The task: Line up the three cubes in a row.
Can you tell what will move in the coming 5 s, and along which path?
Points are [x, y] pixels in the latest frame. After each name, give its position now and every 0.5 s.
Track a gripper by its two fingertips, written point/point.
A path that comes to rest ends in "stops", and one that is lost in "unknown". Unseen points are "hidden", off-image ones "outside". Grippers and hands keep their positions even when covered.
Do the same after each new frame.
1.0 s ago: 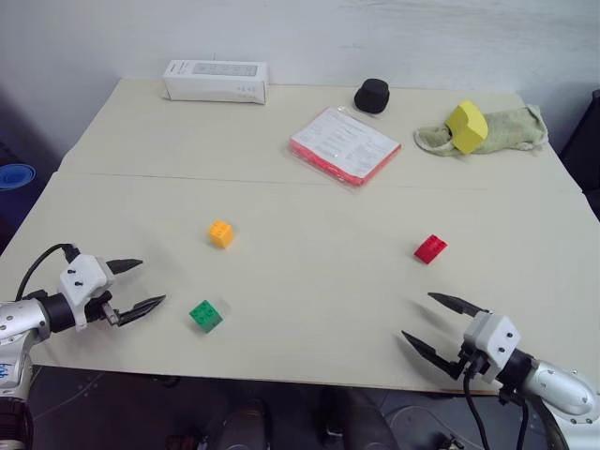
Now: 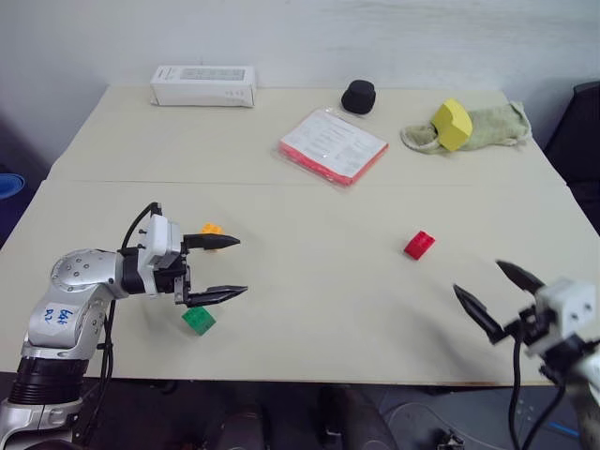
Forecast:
red cube: [427, 247] [421, 249] [390, 263] [362, 278] stops
green cube: [201, 318] [201, 318] [201, 318] [201, 318] [201, 318] [203, 317] [208, 315] [210, 314] [279, 293] [313, 273] [307, 278]
left gripper: [241, 242]/[248, 288] [253, 248]/[260, 295] [251, 251]/[259, 299] [231, 254]/[242, 298] [131, 267]/[158, 294] [142, 279]/[158, 310] [206, 286]/[199, 329] [223, 300]/[212, 328] [289, 281]/[284, 306] [321, 263]/[321, 284] [317, 267]/[315, 289]
right gripper: [496, 261]/[454, 284] [431, 234]/[406, 256] [393, 254]/[385, 273] [372, 262]/[367, 288] [425, 246]/[404, 283] [421, 269]/[404, 313] [397, 282]/[388, 334] [393, 295]/[386, 349] [414, 280]/[398, 329] [419, 267]/[399, 313] [417, 266]/[397, 311]

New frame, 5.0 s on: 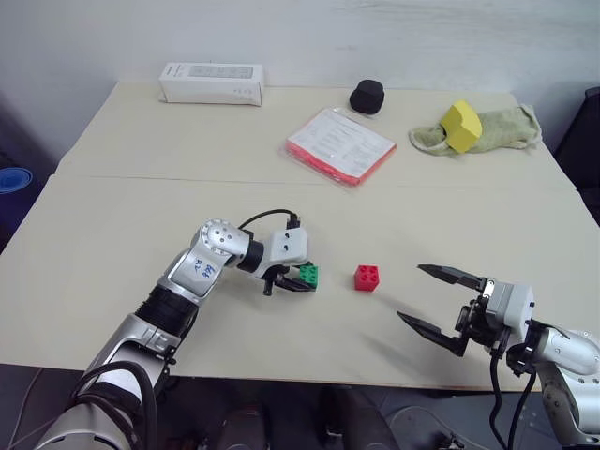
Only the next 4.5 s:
orange cube: hidden [217, 234] [217, 234] [217, 234] [217, 235] [227, 242] [257, 268] [261, 273] [247, 272] [245, 277]
left gripper: [317, 267]/[315, 289] [294, 252]/[292, 294] [165, 269]/[184, 305] [112, 262]/[147, 282] [194, 225]/[222, 241] [223, 236]/[235, 248] [259, 256]/[259, 279] [263, 262]/[262, 283] [249, 261]/[249, 282] [240, 256]/[236, 295]
right gripper: [417, 266]/[397, 311] [417, 264]/[397, 308] [412, 253]/[392, 299] [399, 239]/[379, 287] [405, 233]/[379, 278] [409, 235]/[381, 281] [419, 248]/[392, 295] [423, 254]/[395, 300] [427, 254]/[398, 300] [429, 260]/[404, 307]

